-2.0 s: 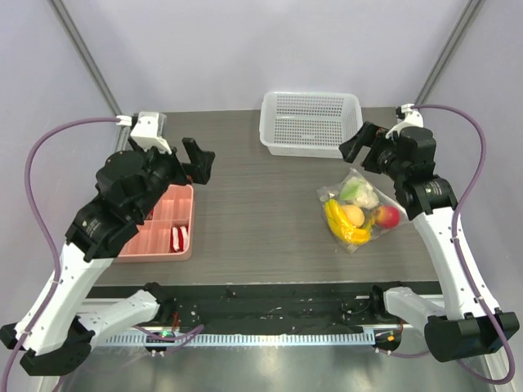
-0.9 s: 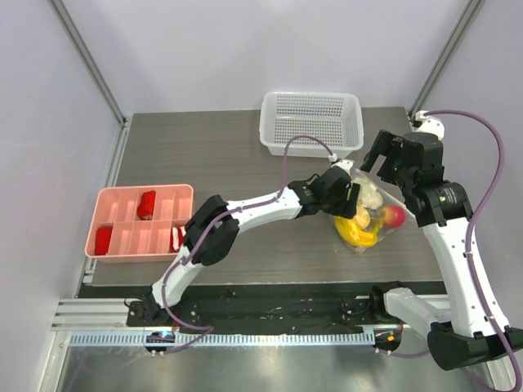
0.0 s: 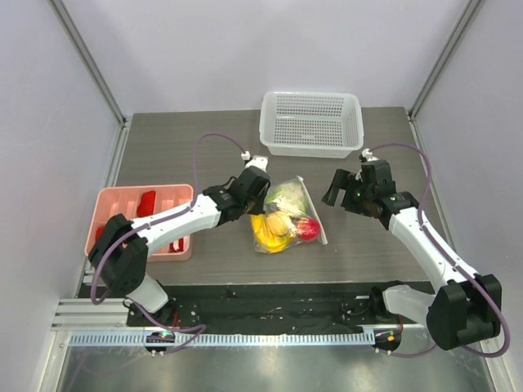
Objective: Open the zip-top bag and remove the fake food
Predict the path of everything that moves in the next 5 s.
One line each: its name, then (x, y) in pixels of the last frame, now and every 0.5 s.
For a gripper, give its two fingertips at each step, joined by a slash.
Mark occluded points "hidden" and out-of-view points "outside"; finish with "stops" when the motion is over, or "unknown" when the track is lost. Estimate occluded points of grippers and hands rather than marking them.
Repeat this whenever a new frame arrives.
clear zip-top bag: (286, 217) (291, 224) (290, 225) (282, 225) (268, 224) (274, 227) (275, 227) (274, 226) (268, 214) (275, 208) (273, 201)
red fake fruit: (307, 229) (312, 237) (311, 236) (304, 233) (295, 233) (298, 238) (300, 239) (298, 239) (287, 228) (287, 219) hidden
fake cauliflower: (287, 199) (292, 206) (293, 205) (285, 203) (272, 200) (273, 208) (271, 208) (271, 207) (275, 203) (284, 189) (283, 184)
yellow fake bananas: (267, 235) (270, 241) (270, 243) (262, 244) (251, 243) (256, 246) (257, 246) (255, 245) (246, 232) (257, 227) (257, 221)
tan fake potato: (278, 223) (281, 229) (280, 231) (273, 232) hidden hidden hidden hidden (261, 230) (267, 221) hidden
robot's left gripper: (260, 204)/(261, 204) (247, 209)/(270, 215) (275, 222)/(293, 226) (270, 216)/(288, 221) (294, 225)/(310, 243) (282, 213)/(299, 232) (285, 219)/(301, 237) (285, 224)/(298, 238) (299, 233)/(309, 248) (301, 221)/(311, 231) (294, 217)/(295, 217)
robot's right gripper: (323, 200)/(348, 207) (312, 206)/(330, 217) (302, 210)/(316, 221) (298, 210)/(304, 214) (292, 202)/(296, 206) (286, 193)/(289, 197) (296, 200)/(308, 207) (300, 217)/(305, 219) (295, 205)/(295, 205) (299, 194)/(299, 194) (297, 187)/(304, 197)

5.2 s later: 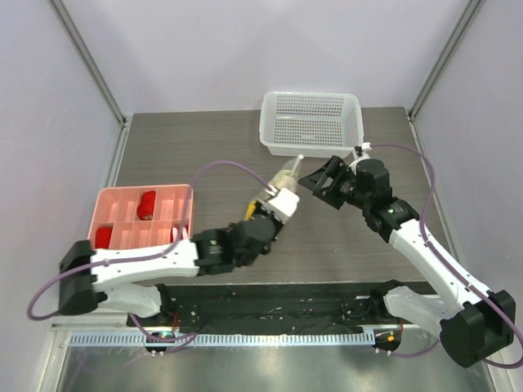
clear zip-top bag: (272, 198) (266, 219) (265, 233) (266, 237) (266, 239) (262, 236) (257, 225) (259, 226) stops
red fake fruit: hidden (260, 228) (262, 228) (266, 229) (267, 230) (261, 228) (242, 226) (239, 220) (238, 216) (240, 218) (242, 231)
fake cauliflower: (283, 183) (280, 202) (281, 215) (282, 219) (281, 220) (275, 216) (269, 210) (272, 215) (275, 219) stops
yellow fake bananas: (257, 219) (248, 244) (245, 260) (249, 265) (250, 267) (249, 263) (255, 254) (259, 254) (262, 254) stops
robot's left gripper: (279, 207)/(279, 207) (257, 210)/(257, 210) (263, 213)/(263, 213) (269, 217)/(269, 217) (268, 213)/(268, 213) (265, 214)/(265, 214) (224, 188)/(251, 201) (256, 172)/(278, 184) (272, 174)/(281, 184) (270, 194)/(270, 194) (270, 197)/(270, 197)
robot's right gripper: (301, 181)/(314, 192) (305, 182)/(321, 176) (297, 199)/(305, 185) (297, 202)/(306, 193) (289, 207)/(294, 205) (281, 199)/(281, 198) (279, 185)/(279, 185) (281, 193)/(281, 193) (279, 197)/(279, 197) (279, 201)/(284, 196) (285, 205)/(299, 191)

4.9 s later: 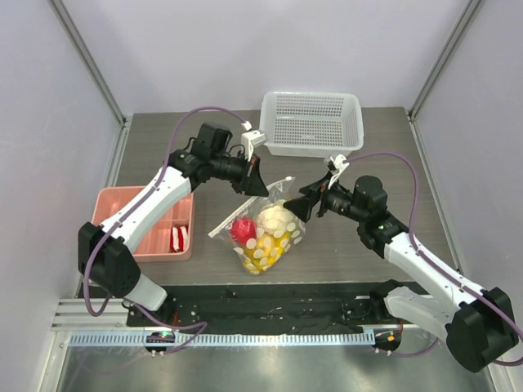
clear zip-top bag: (262, 226) (262, 230) (261, 230) (261, 230) (261, 229) (261, 229) (261, 229) (262, 228) (269, 223) (273, 218) (272, 215)
red fake fruit: (243, 229) (242, 234) (240, 234) (240, 234) (241, 232) (241, 231) (241, 231) (242, 229) (250, 224) (258, 219) (257, 211)
fake cauliflower: (276, 218) (276, 223) (275, 224) (275, 223) (276, 222) (276, 222) (276, 222) (277, 221) (285, 216) (289, 211) (288, 210)
yellow fake bananas: (265, 253) (264, 254) (262, 253) (261, 252) (262, 252) (262, 252) (262, 251) (263, 251) (270, 246) (269, 242) (269, 240)
tan fake potato: (265, 243) (264, 245) (262, 245) (262, 244) (262, 244) (262, 243) (262, 243) (263, 242) (270, 238) (272, 234) (270, 231)
robot's left gripper: (269, 194)/(269, 194) (270, 204)/(270, 204) (270, 206)/(270, 206) (270, 205)/(270, 205) (276, 176)/(281, 184) (289, 179)/(298, 191) (291, 185)/(296, 194) (292, 189)/(292, 190) (272, 197)/(272, 198) (232, 221)/(232, 221) (233, 191)/(252, 201)
robot's right gripper: (284, 203)/(299, 190) (292, 207)/(303, 190) (281, 205)/(285, 192) (281, 200)/(282, 200) (282, 201)/(282, 201) (281, 201)/(281, 201) (281, 201)/(281, 201) (283, 198)/(283, 198) (290, 193)/(290, 193) (301, 185)/(301, 185) (296, 187)/(296, 187)

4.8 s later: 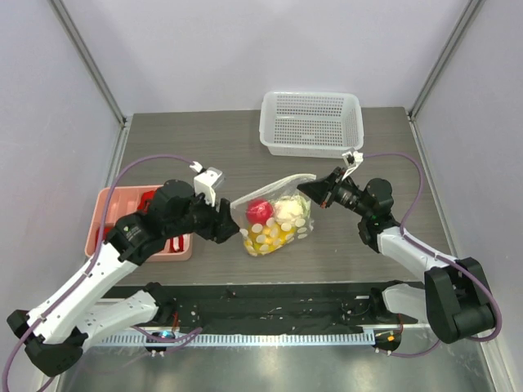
clear zip-top bag: (275, 215) (268, 215) (266, 218) (266, 219) (264, 216) (251, 208) (239, 206) (241, 213) (242, 215) (237, 217) (231, 217)
red fake fruit: (259, 212) (254, 209) (253, 212) (252, 214) (252, 215) (249, 211) (249, 212) (254, 219) (257, 223) (253, 226) (248, 225)
fake cauliflower: (290, 209) (284, 212) (283, 214) (284, 215) (280, 209) (261, 197) (248, 192) (255, 200) (258, 203) (253, 207) (245, 207)
yellow fake bananas: (269, 239) (270, 241) (269, 242) (269, 243) (263, 243) (239, 230) (217, 218) (219, 222) (220, 223) (215, 223) (208, 221)
tan fake potato: (271, 231) (267, 232) (266, 233) (266, 234) (265, 232) (246, 221) (228, 214) (232, 219) (234, 220) (229, 219) (222, 215)
robot's left gripper: (224, 219)/(239, 227) (254, 167)/(264, 171) (260, 180)/(266, 185) (265, 194)/(270, 198) (265, 196)/(265, 196) (244, 174)/(244, 174) (257, 190)/(257, 190) (262, 187)/(262, 187) (263, 190)/(263, 190) (263, 195)/(263, 195) (261, 199)/(261, 199)
robot's right gripper: (299, 185)/(299, 185) (293, 190)/(293, 190) (292, 193)/(292, 193) (291, 193)/(291, 193) (289, 192)/(290, 192) (284, 180)/(302, 176) (266, 190)/(272, 188) (253, 214)/(264, 208) (254, 228)/(271, 213) (250, 232)/(266, 216) (243, 232)/(259, 218)

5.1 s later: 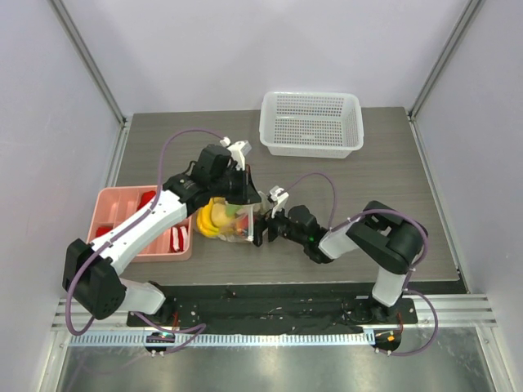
clear zip-top bag: (230, 217) (237, 216) (254, 214) (256, 210) (253, 207) (248, 207) (246, 207) (246, 207) (245, 208) (245, 211) (242, 214)
red fake fruit: (248, 225) (257, 216) (276, 207) (283, 167) (297, 132) (306, 134) (305, 130) (296, 124) (295, 123) (301, 127) (306, 132)
fake cauliflower: (244, 207) (249, 207) (258, 205) (262, 201) (262, 198) (256, 198) (254, 198) (254, 198) (253, 199) (253, 202) (252, 204)
yellow fake bananas: (208, 220) (211, 221) (231, 226) (233, 225) (230, 223) (225, 224) (223, 225) stops
tan fake potato: (221, 215) (226, 216) (246, 220) (247, 220) (244, 219) (239, 220) (237, 220) stops
robot's left gripper: (261, 199)/(261, 199) (258, 197)/(258, 197) (256, 196)/(256, 196) (258, 193)/(258, 193) (250, 185)/(250, 185) (243, 184)/(243, 184) (242, 184)/(242, 184) (242, 185)/(242, 185) (243, 186)/(243, 186) (244, 188)/(244, 188) (248, 189)/(248, 189)
robot's right gripper: (243, 231)/(257, 219) (250, 221)/(264, 211) (271, 211)/(288, 204) (274, 190)/(291, 185) (302, 131)/(322, 134) (298, 135)/(317, 137) (299, 133)/(325, 134) (275, 187)/(289, 185) (260, 201)/(265, 199) (247, 206)/(255, 205) (240, 211)/(248, 211)

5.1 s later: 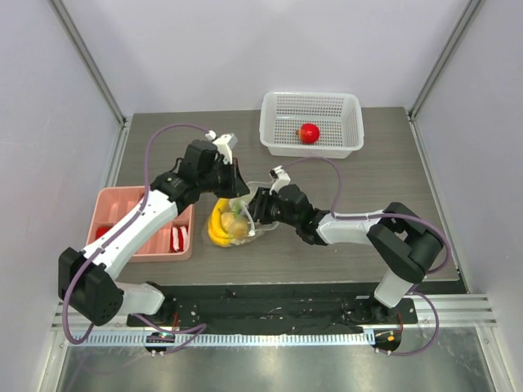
clear zip-top bag: (240, 215) (238, 214) (242, 212) (246, 214) (251, 223) (249, 219) (249, 218) (250, 217) (250, 217) (248, 211) (245, 206)
red fake fruit: (308, 133) (306, 131) (306, 131) (306, 131) (306, 131) hidden (306, 132) (303, 129) (314, 121) (317, 123) (318, 127)
fake cauliflower: (252, 205) (249, 204) (252, 209) (246, 212) (244, 203) (286, 135) (305, 121) (304, 113) (289, 119) (285, 120) (285, 118)
yellow fake bananas: (217, 225) (216, 225) (224, 229) (238, 236) (248, 246) (248, 246) (249, 246) (249, 245) (249, 245) (245, 237) (241, 229)
tan fake potato: (234, 224) (232, 222) (238, 225) (251, 230) (257, 237) (257, 237) (257, 237) (257, 236) (257, 236) (252, 228) (246, 222)
robot's left gripper: (249, 190)/(249, 190) (249, 190)/(249, 190) (242, 185)/(242, 185) (240, 185)/(240, 185) (245, 185)/(245, 185) (235, 185)/(235, 185) (236, 185)/(236, 185) (236, 184)/(236, 184) (236, 184)/(236, 184) (231, 179)/(231, 179) (239, 181)/(239, 181)
robot's right gripper: (240, 211)/(248, 211) (241, 204)/(241, 204) (253, 203)/(253, 203) (250, 209)/(250, 209) (239, 185)/(239, 185) (283, 130)/(283, 130) (303, 104)/(303, 104) (300, 105)/(300, 105) (297, 110)/(316, 117) (278, 146)/(299, 145) (246, 203)/(252, 199)

